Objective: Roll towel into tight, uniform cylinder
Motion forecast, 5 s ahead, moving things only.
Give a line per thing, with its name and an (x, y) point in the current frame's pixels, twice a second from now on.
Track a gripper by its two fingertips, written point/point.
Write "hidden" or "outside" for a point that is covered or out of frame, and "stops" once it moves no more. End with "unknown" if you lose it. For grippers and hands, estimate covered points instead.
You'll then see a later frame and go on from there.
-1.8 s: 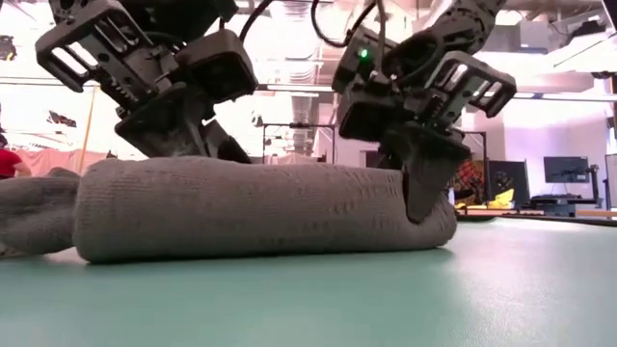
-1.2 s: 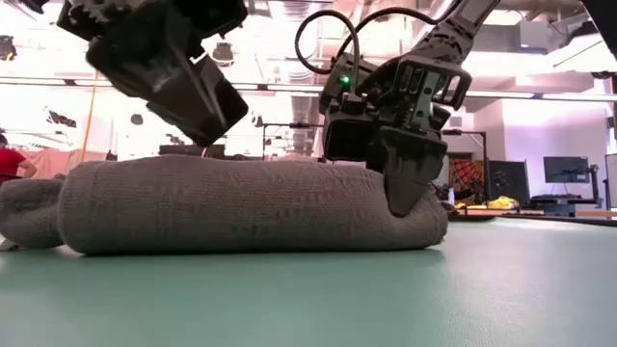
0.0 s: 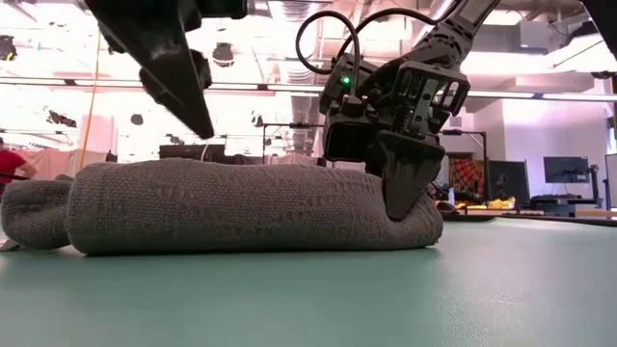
gray rolled towel: (228, 207) (228, 207) (223, 211) (211, 211) (193, 208) (175, 206) (174, 206) (171, 205) (157, 205) (167, 203) (181, 202)
left gripper: (207, 136)/(205, 134) (171, 181)/(179, 175) (153, 214)/(167, 200) (130, 214)/(149, 205) (103, 194)/(128, 196) (75, 173)/(106, 188) (82, 170)/(109, 188) (83, 166)/(109, 187) (39, 141)/(87, 176) (60, 132)/(93, 159) (82, 146)/(102, 163)
right gripper: (395, 219)/(389, 211) (395, 219)/(389, 211) (395, 213)/(388, 208) (395, 201)/(386, 201) (395, 183)/(384, 193) (395, 166)/(382, 185) (401, 196)/(369, 187) (399, 239)/(352, 198) (371, 250)/(354, 219) (384, 247)/(374, 223) (400, 213)/(387, 196)

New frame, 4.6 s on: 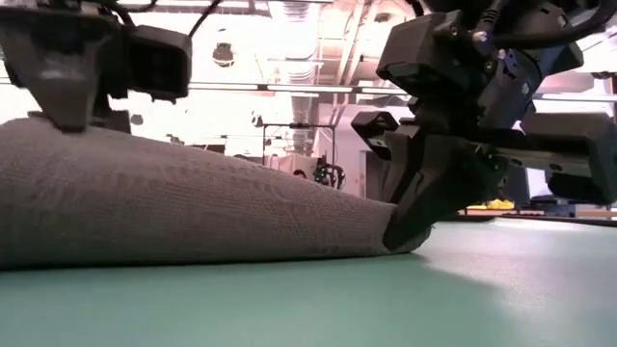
gray rolled towel: (172, 202) (185, 202) (198, 202) (184, 210) (152, 213) (124, 207) (114, 202) (128, 202) (159, 205) (175, 207) (191, 217)
left gripper: (70, 131)/(96, 154) (87, 151)/(105, 166) (103, 172)/(113, 177) (93, 181)/(105, 183) (79, 182)/(94, 184) (60, 171)/(80, 175) (52, 97)/(85, 133) (68, 57)/(102, 106) (79, 122)/(98, 126) (137, 146)/(141, 141) (141, 200)/(146, 198)
right gripper: (389, 247)/(380, 224) (404, 201)/(390, 186) (419, 156)/(400, 148) (388, 175)/(375, 169) (325, 196)/(322, 196) (272, 197)/(276, 201) (257, 205)/(265, 209) (272, 206)/(277, 209) (301, 206)/(301, 205) (316, 210)/(314, 206) (344, 206)/(339, 202)

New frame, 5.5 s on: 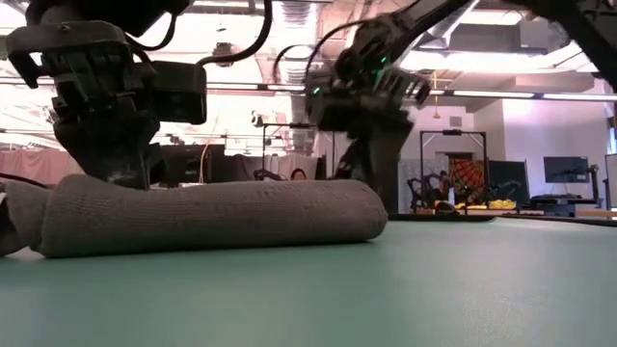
gray rolled towel: (193, 217) (150, 214) (145, 214) (143, 214) (81, 211) (43, 209) stops
left gripper: (135, 200)/(143, 198) (52, 178)/(61, 175) (154, 120)/(140, 130) (248, 198)/(237, 194) (150, 203)/(143, 199) (70, 209)/(71, 202) (20, 217)/(31, 201) (71, 145)/(86, 147) (179, 83)/(178, 91) (195, 77)/(186, 79) (173, 83)/(167, 86)
right gripper: (388, 212)/(361, 202) (422, 166)/(405, 160) (432, 149)/(424, 147) (453, 132)/(430, 154) (453, 133)/(430, 155) (448, 133)/(426, 155) (437, 133)/(416, 154) (426, 105)/(406, 129) (412, 84)/(410, 97) (414, 100)/(421, 97) (448, 114)/(453, 106)

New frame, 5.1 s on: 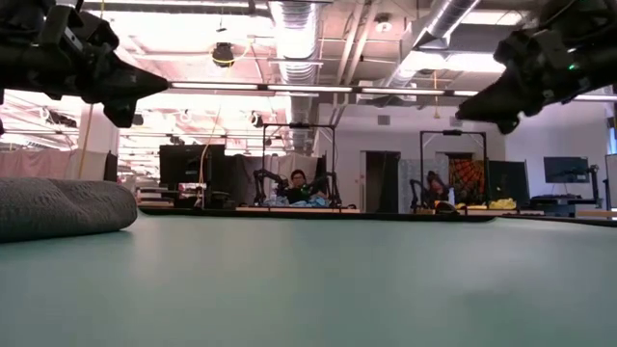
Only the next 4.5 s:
left gripper: (170, 85)/(164, 88) (172, 85)/(166, 88) (168, 102)/(163, 105) (165, 119)/(160, 122) stops
right gripper: (456, 116)/(461, 108) (469, 117)/(473, 110) stops

